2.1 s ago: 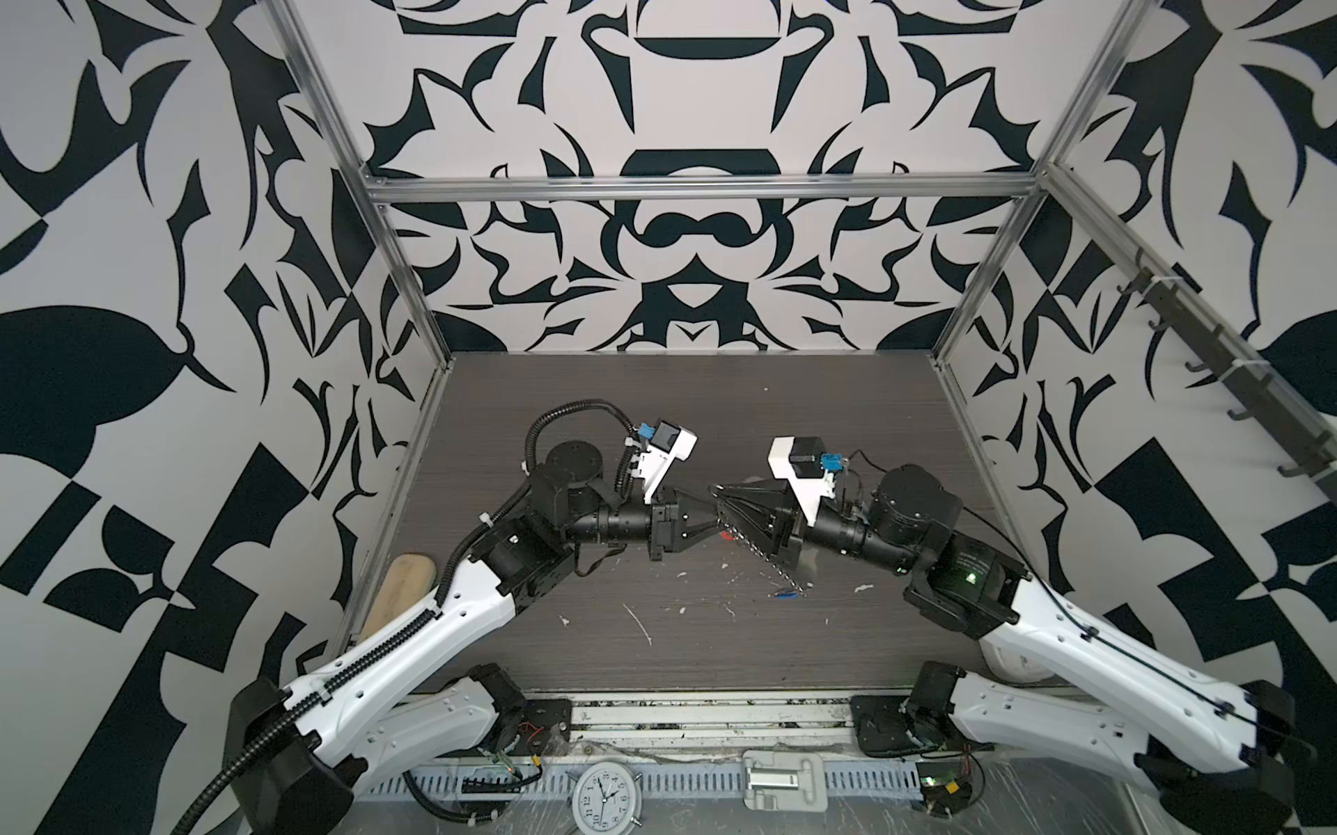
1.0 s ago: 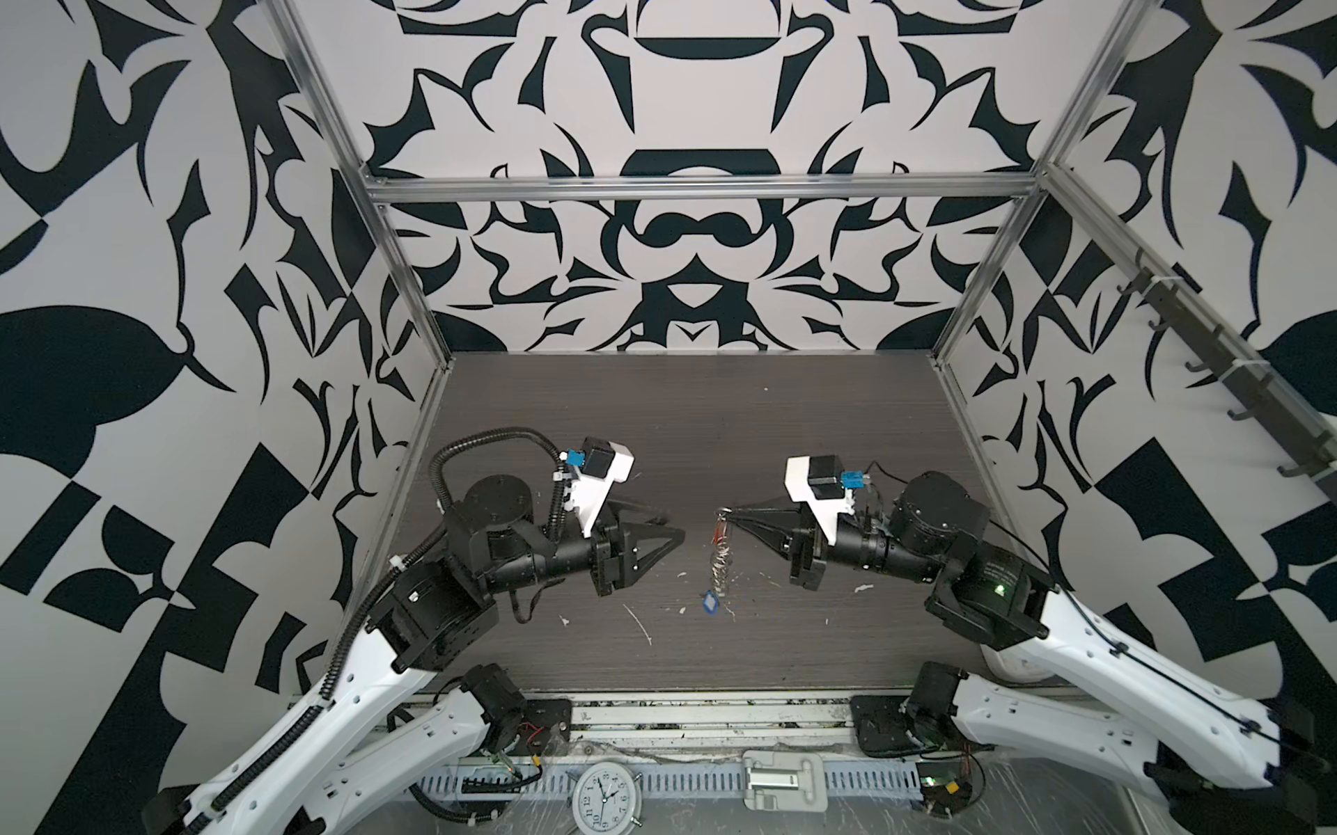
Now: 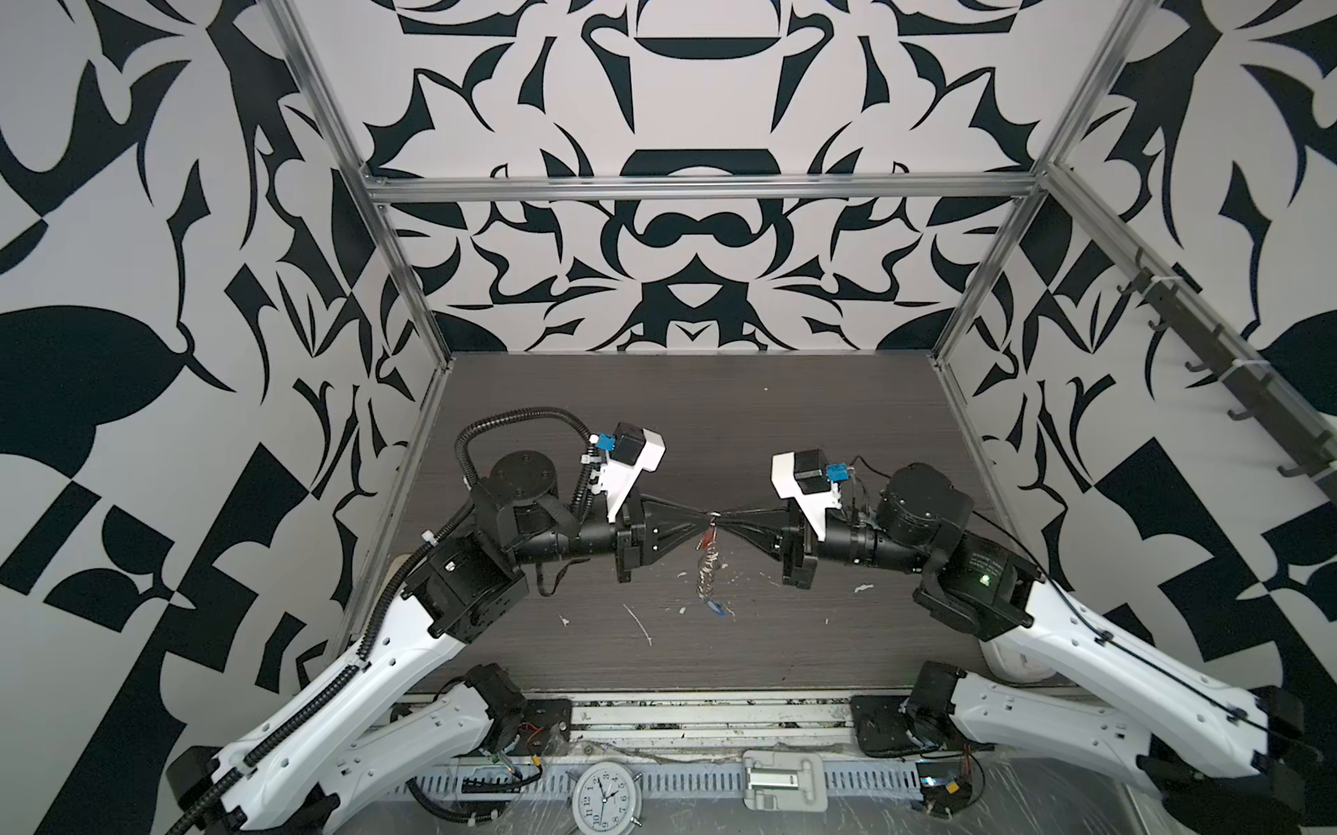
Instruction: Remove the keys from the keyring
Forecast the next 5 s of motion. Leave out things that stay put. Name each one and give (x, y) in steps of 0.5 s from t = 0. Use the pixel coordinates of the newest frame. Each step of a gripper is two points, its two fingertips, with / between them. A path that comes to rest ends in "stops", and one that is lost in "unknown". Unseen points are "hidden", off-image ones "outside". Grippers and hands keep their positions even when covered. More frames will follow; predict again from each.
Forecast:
metal key holder plate with rings: (710, 555) (710, 553) (694, 534) (689, 534) (693, 540) (694, 543) (692, 541) (694, 544) (701, 552) stops
key with red tag: (704, 541) (700, 543) (691, 524) (681, 526) (685, 534) (685, 543) stops
key with blue tag: (714, 605) (719, 610) (679, 582) (685, 574) (688, 577) (679, 591) (683, 579) (688, 580) (695, 600) (693, 604) (711, 608)
robot's left gripper: (706, 515)/(707, 519) (703, 515)/(703, 516) (687, 499)/(687, 499) (683, 500)/(684, 500) (688, 517)/(689, 517) (687, 516)/(687, 516) (685, 518)/(686, 518) (688, 516)/(688, 517) (695, 526)/(695, 526) stops
robot's right gripper: (716, 520)/(716, 520) (717, 515)/(717, 512) (744, 518)/(758, 492) (737, 515)/(750, 495) (714, 513)/(716, 494) (703, 522)/(702, 511) (693, 527)/(692, 513) (706, 524)/(706, 502) (706, 534)/(705, 514) (704, 530)/(703, 523) (703, 523)/(703, 523)

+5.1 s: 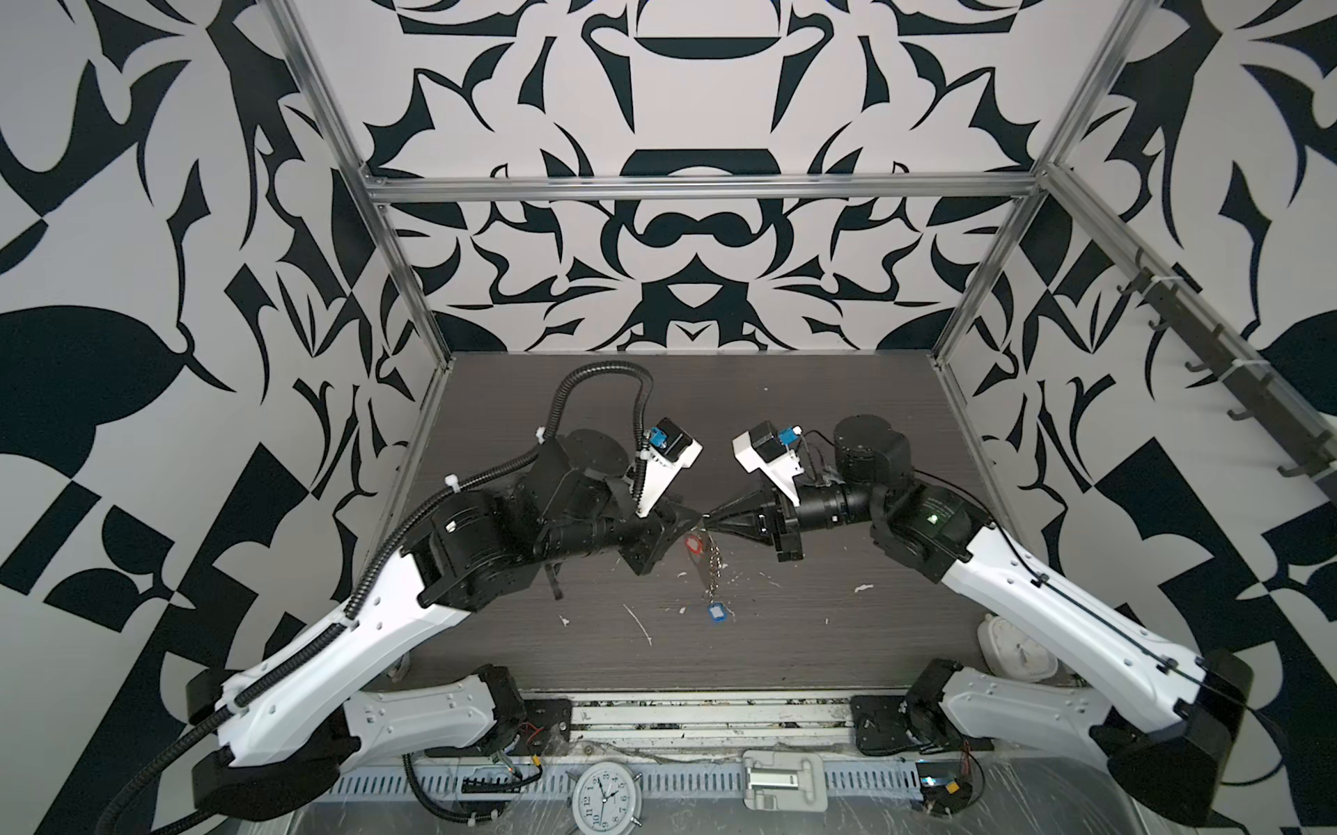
metal key holder plate with rings: (708, 553) (708, 539) (713, 539) (714, 532) (712, 514) (710, 497) (745, 512) (743, 516) (747, 515) (741, 510) (714, 509)
key with red tag: (694, 545) (698, 528) (704, 534) (702, 534) (698, 533) (694, 532) (652, 518) hidden hidden hidden hidden
key with blue tag: (716, 610) (704, 589) (711, 591) (713, 583) (714, 565) (714, 547) (743, 550) (721, 561) (716, 558) (723, 559) hidden
robot's left gripper: (682, 499)/(698, 516) (661, 494)/(687, 517) (691, 503)/(705, 519) (705, 514)/(705, 514) (714, 517)/(715, 517) (693, 509)/(693, 509) (632, 516)/(632, 516) (618, 539)/(618, 539) (599, 537)/(625, 527) (668, 506)/(698, 518) (691, 521)/(723, 542)
robot's right gripper: (706, 523)/(706, 523) (710, 510)/(710, 510) (713, 506)/(713, 506) (714, 504)/(714, 504) (712, 491)/(712, 491) (737, 470)/(737, 470) (753, 482)/(753, 482) (756, 486)/(756, 486) (757, 487)/(757, 487) (748, 488)/(748, 488) (717, 480)/(717, 480)

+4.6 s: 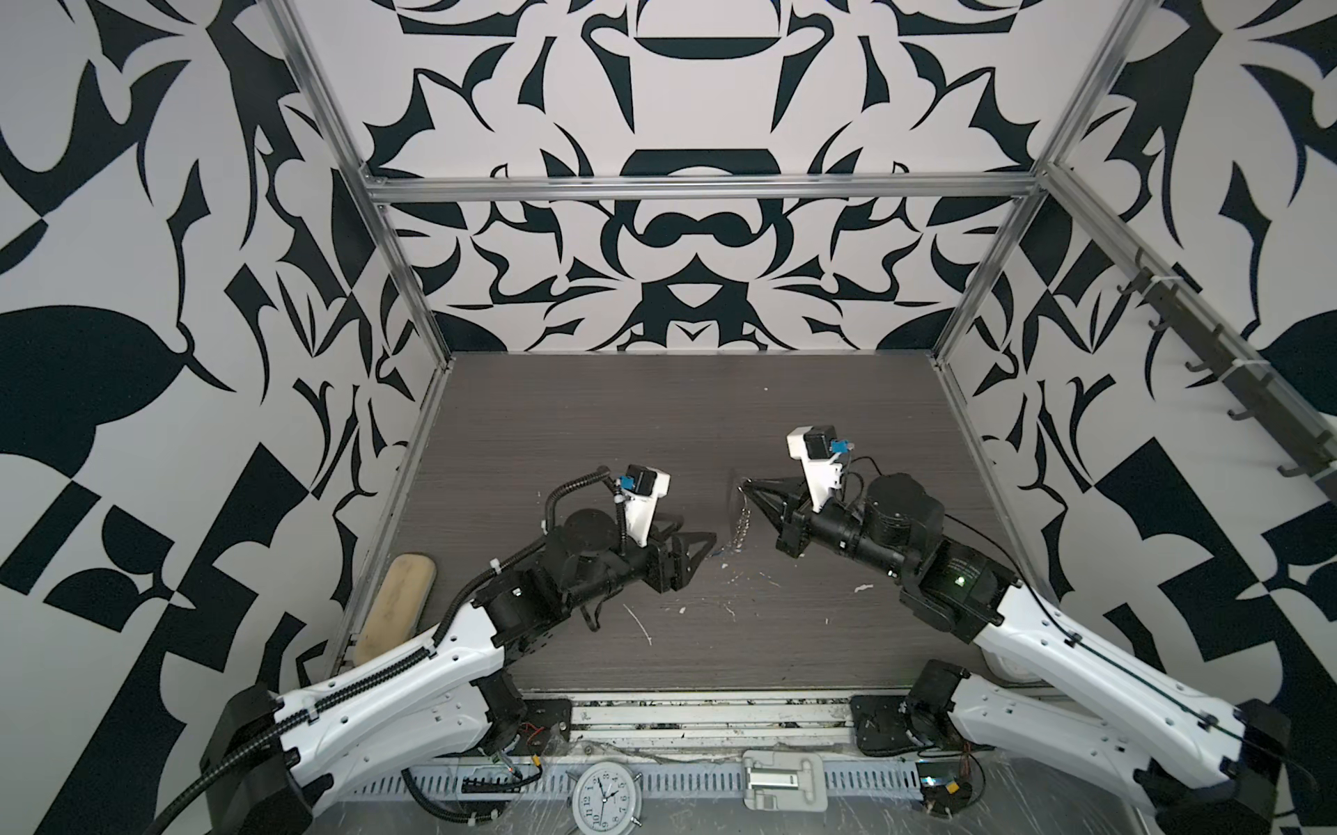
metal key holder plate with rings: (739, 509) (708, 509) (697, 498) (696, 491) (687, 489) (675, 477) (661, 461) (681, 497) (691, 505) stops
key with blue tag: (725, 559) hidden hidden hidden (704, 564) (701, 551) (694, 535) (716, 557) (727, 547) stops
robot's left gripper: (683, 517)/(713, 534) (691, 520)/(723, 542) (684, 518)/(714, 535) (692, 521)/(704, 528) (700, 535)/(703, 537) (699, 520)/(701, 521) (693, 496)/(695, 497) (708, 536)/(709, 536) (700, 543)/(722, 531) (642, 483)/(686, 477) (480, 465)/(534, 442)
robot's right gripper: (744, 486)/(744, 486) (712, 478)/(712, 478) (704, 466)/(704, 466) (708, 460)/(708, 460) (691, 453)/(691, 453) (695, 452)/(712, 441) (722, 495)/(736, 478) (741, 503)/(757, 489) (754, 500)/(774, 485) (767, 489)/(800, 473) (790, 465)/(849, 455)

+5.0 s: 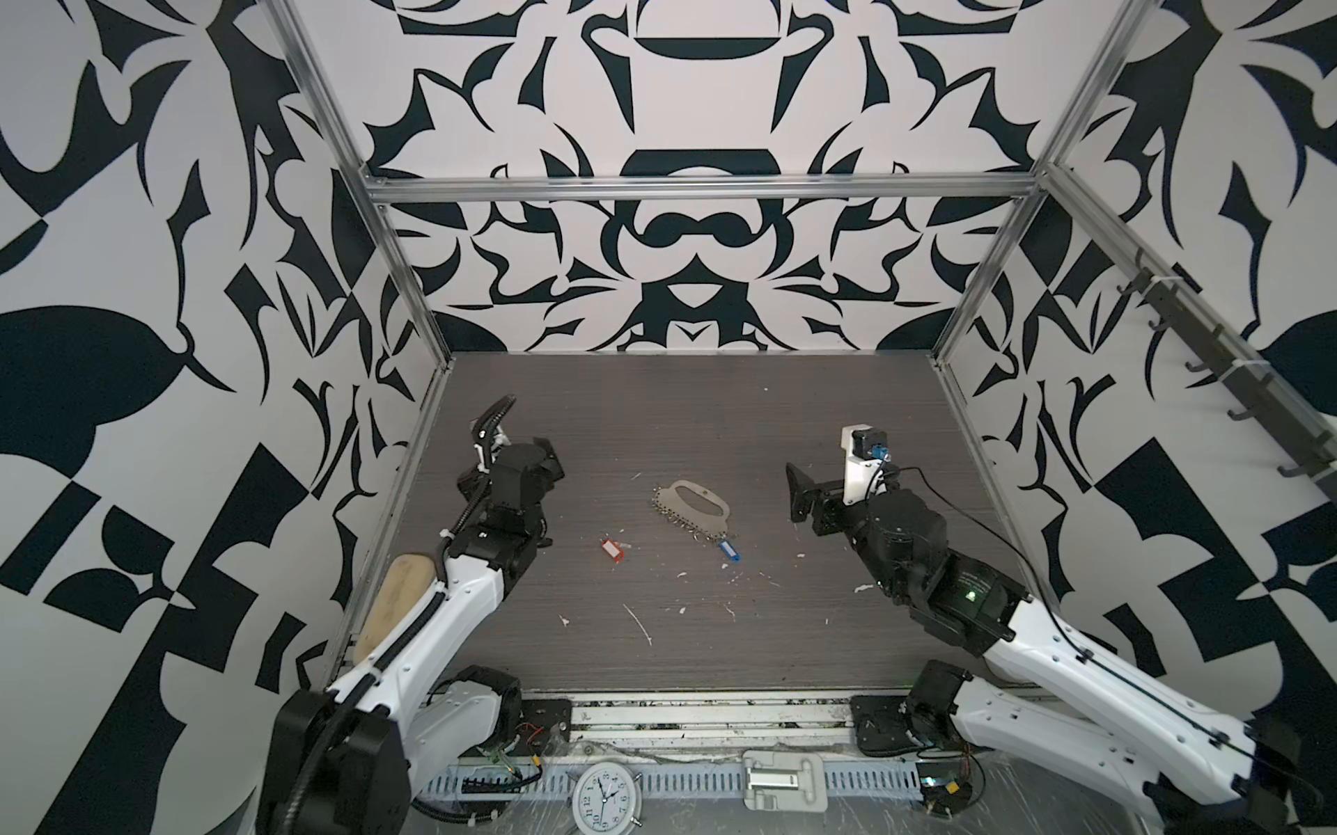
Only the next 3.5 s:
robot's left gripper: (479, 465)/(534, 442) (438, 500)/(487, 476) (465, 491)/(515, 475) stops
robot's right gripper: (790, 465)/(849, 455) (814, 453)/(875, 451) (828, 450)/(889, 449) (855, 465)/(912, 466) (853, 493)/(904, 496) (850, 479)/(901, 483) stops

